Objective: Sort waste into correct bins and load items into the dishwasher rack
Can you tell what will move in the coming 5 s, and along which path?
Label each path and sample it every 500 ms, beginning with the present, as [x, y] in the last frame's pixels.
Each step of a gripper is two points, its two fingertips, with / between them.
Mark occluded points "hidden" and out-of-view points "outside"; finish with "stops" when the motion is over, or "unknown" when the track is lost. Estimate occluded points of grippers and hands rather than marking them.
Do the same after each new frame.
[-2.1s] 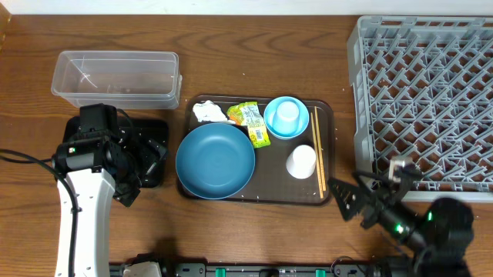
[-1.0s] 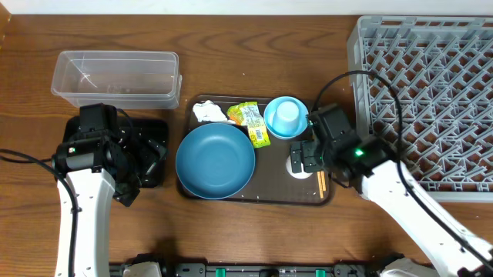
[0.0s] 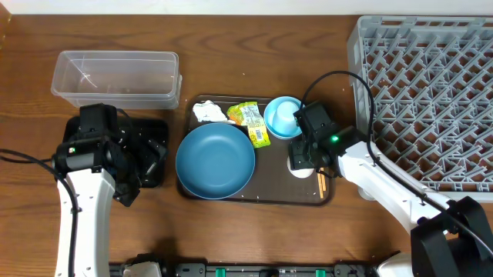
pale pink cup: [301, 162] [357, 119] [447, 92] [451, 120] [448, 133] stops
light blue cup: [287, 114] [287, 114] [287, 114] [287, 114] [287, 114] [287, 114] [287, 114] [287, 114] [287, 114] [299, 104] [344, 68]
robot's right gripper: [291, 157]/[313, 155] [328, 117]/[353, 119] [453, 80]/[476, 94] [461, 94]/[487, 115] [445, 94]/[474, 117] [329, 86]/[363, 91] [275, 105]/[310, 100] [270, 111]/[302, 106] [273, 119]/[300, 115] [276, 105]/[299, 102] [394, 45]/[420, 52]

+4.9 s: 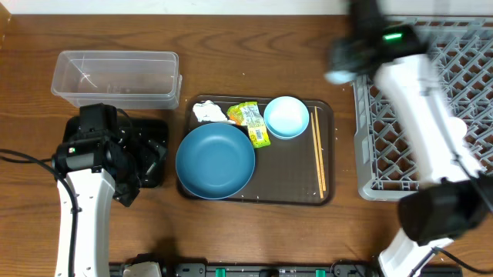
robot's right gripper: [351, 53]/[377, 57] outside outside outside outside outside outside outside outside outside outside

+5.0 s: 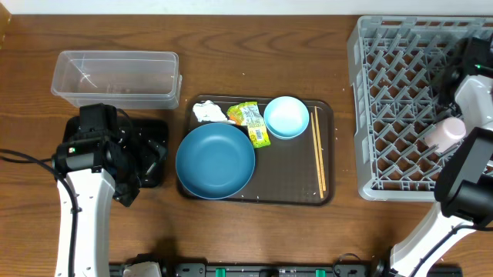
light blue cup: hidden hidden [423, 67] [406, 86] [401, 94] hidden [400, 95] [400, 95] [400, 95] [400, 95] hidden
light blue bowl: [287, 118] [287, 118] [287, 118] [287, 118] [287, 118] [287, 118] [287, 118] [287, 118] [287, 118] [287, 118] [313, 93]
robot's right gripper: outside [485, 113]/[490, 114] [448, 108]/[453, 110] [434, 65]/[451, 73] [417, 62]/[444, 74] [342, 75]/[366, 82] [266, 108]/[288, 99] [264, 123]/[275, 118] [264, 126]/[274, 122] [267, 127]/[271, 125] [269, 112]/[269, 112]

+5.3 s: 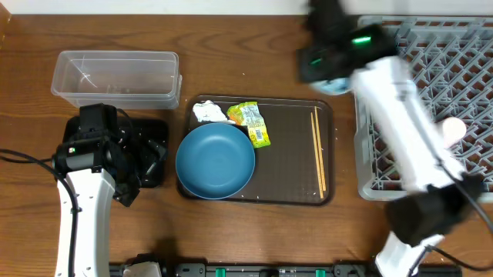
light blue bowl: [332, 74] [401, 63] [469, 52] [464, 54] [463, 52] [466, 58] [469, 68] [471, 78] hidden [471, 78] [471, 78]
robot's right gripper: [312, 68]/[312, 68] [439, 37]/[439, 37] [480, 46]/[480, 46] [464, 48]/[464, 48] [458, 51]/[458, 51] [479, 57]/[479, 59] outside outside [353, 62]/[387, 77] [275, 116]/[313, 112] [293, 134]/[317, 133]

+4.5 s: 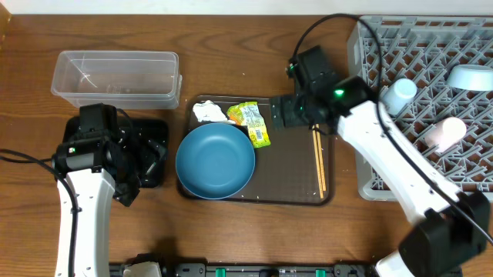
wooden chopstick: [317, 155] [317, 155] [317, 155] [315, 152] [312, 148] [310, 145] [364, 82] [388, 71] [380, 81] [372, 92] [371, 94]
robot's right gripper: [275, 116]/[313, 112] [293, 134]/[317, 133] [294, 151]/[317, 150] [295, 158]/[317, 156] [303, 157]/[307, 157] [308, 154]/[308, 154] [372, 77]/[372, 77] [389, 67]/[389, 67] [368, 74]/[394, 78] [330, 89]/[358, 93] [296, 128]/[321, 126]

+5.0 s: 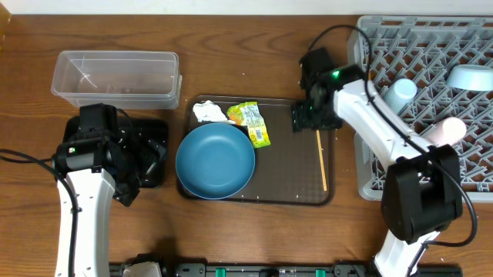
wooden chopstick: [320, 148] [320, 148] [317, 144] [324, 125] [371, 76] [381, 77] [372, 89] stops
robot's right gripper: [296, 128]/[321, 126] [303, 139]/[321, 139] [312, 141]/[313, 141] [316, 111]/[316, 111] [383, 61]/[383, 61] [382, 65]/[384, 65] [363, 68]/[398, 72] [290, 79]/[325, 74] [264, 102]/[299, 90] [272, 103]/[308, 90] [273, 102]/[308, 90]

